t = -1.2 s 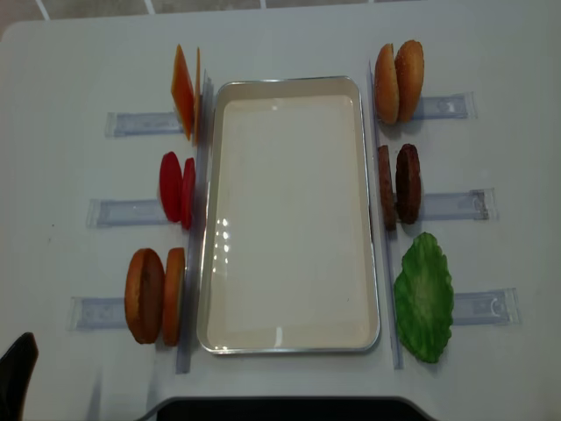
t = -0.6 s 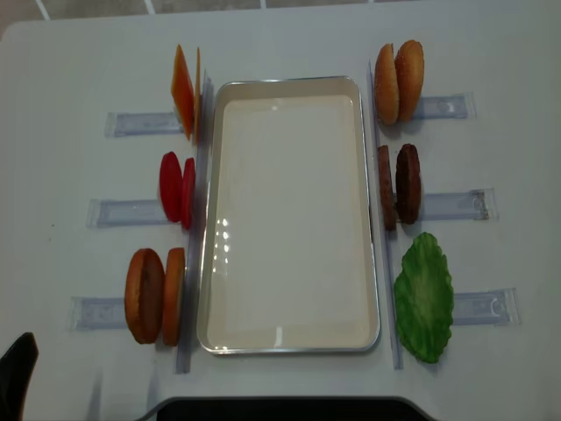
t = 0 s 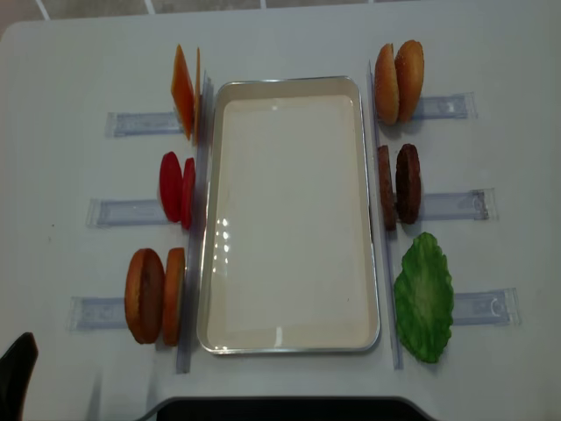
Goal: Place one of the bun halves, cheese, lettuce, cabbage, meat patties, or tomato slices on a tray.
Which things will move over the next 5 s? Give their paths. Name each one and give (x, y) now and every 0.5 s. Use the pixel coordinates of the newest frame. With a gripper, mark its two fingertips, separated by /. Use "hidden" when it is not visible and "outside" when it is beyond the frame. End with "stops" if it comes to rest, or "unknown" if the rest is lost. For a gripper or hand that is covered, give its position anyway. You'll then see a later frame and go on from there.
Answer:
bun half with pale cut face: (174, 296) (174, 296) (174, 296) (174, 296) (174, 296) (174, 296) (174, 296) (181, 280) (212, 252) (257, 227) (301, 202)
black robot gripper: (30, 334)/(0, 338) (53, 307)/(10, 317) (76, 279)/(20, 296) (110, 266)/(50, 284) (151, 262)/(92, 277) (191, 258)/(134, 270) (204, 276)/(153, 285) (197, 276)/(166, 280) (218, 248)/(200, 251) (260, 223)/(243, 226) (302, 199)/(287, 202)

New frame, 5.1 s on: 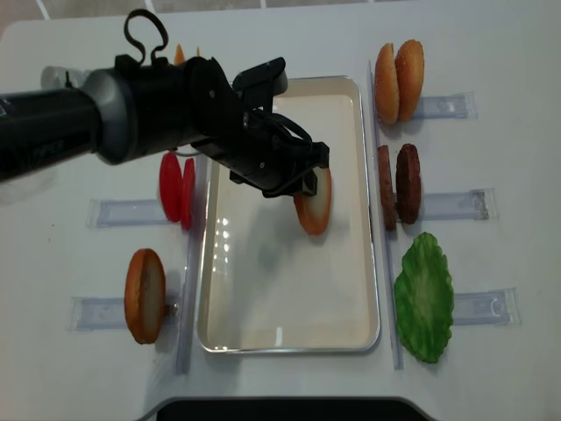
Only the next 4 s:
bun half with pale cut face: (312, 196) (307, 203) (300, 208) (294, 211) stops
black robot gripper: (312, 193)/(297, 196) (309, 208)/(294, 208) (284, 197)/(262, 194) (227, 147)/(189, 143) (171, 181)/(128, 186) (115, 262)/(75, 282) (58, 344)/(21, 377) (25, 352)/(0, 372) (18, 335)/(0, 340)

